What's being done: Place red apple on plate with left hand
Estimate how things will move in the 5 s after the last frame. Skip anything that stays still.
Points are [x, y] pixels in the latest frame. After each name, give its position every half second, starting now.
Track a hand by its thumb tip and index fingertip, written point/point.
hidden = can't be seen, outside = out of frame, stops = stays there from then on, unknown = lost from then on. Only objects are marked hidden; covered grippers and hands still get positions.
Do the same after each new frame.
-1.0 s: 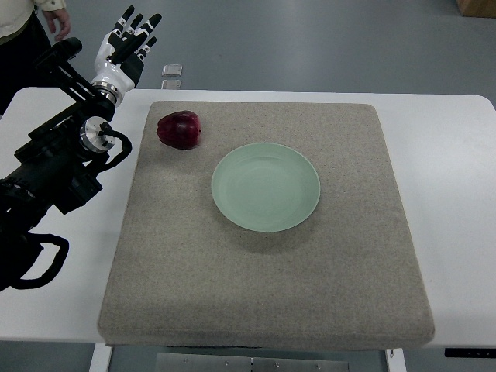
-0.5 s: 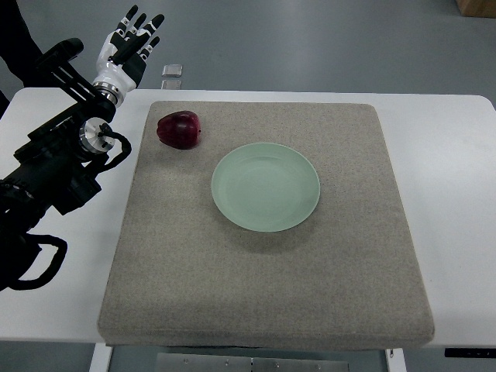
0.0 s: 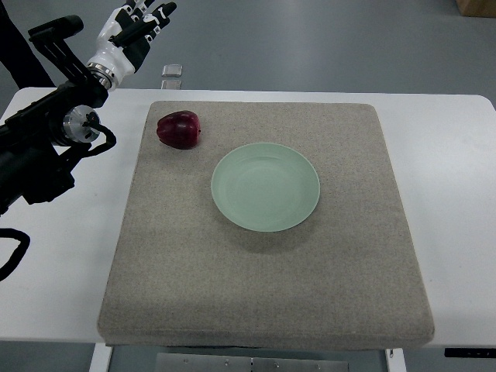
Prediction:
red apple: [179, 129] [179, 129] [179, 129] [179, 129] [179, 129] [179, 129] [179, 132] [206, 124] [246, 140] [265, 168] [265, 179]
left robot hand: [174, 6]/[146, 0] [202, 49]/[191, 1] [199, 117]/[214, 57] [187, 137]/[211, 83] [177, 147]/[205, 98] [181, 156]/[208, 111] [187, 154]/[203, 128] [213, 146]/[231, 119] [250, 165]/[273, 137] [267, 192]/[292, 165] [268, 202]/[292, 176]

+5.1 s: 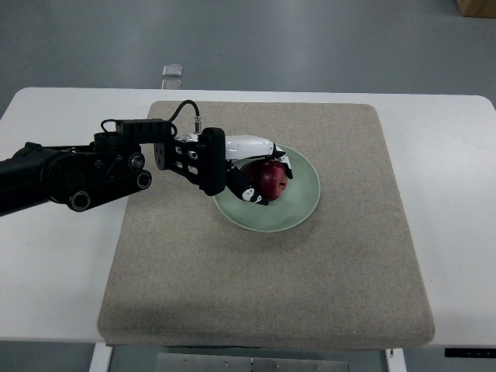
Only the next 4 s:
left robot hand: [267, 203]/[291, 177] [259, 200]/[297, 157] [241, 176]/[275, 124] [219, 122]/[233, 67] [198, 61]/[184, 15] [160, 8]/[128, 4] [149, 23]/[122, 19] [151, 23]/[129, 19] [151, 23]/[132, 22]

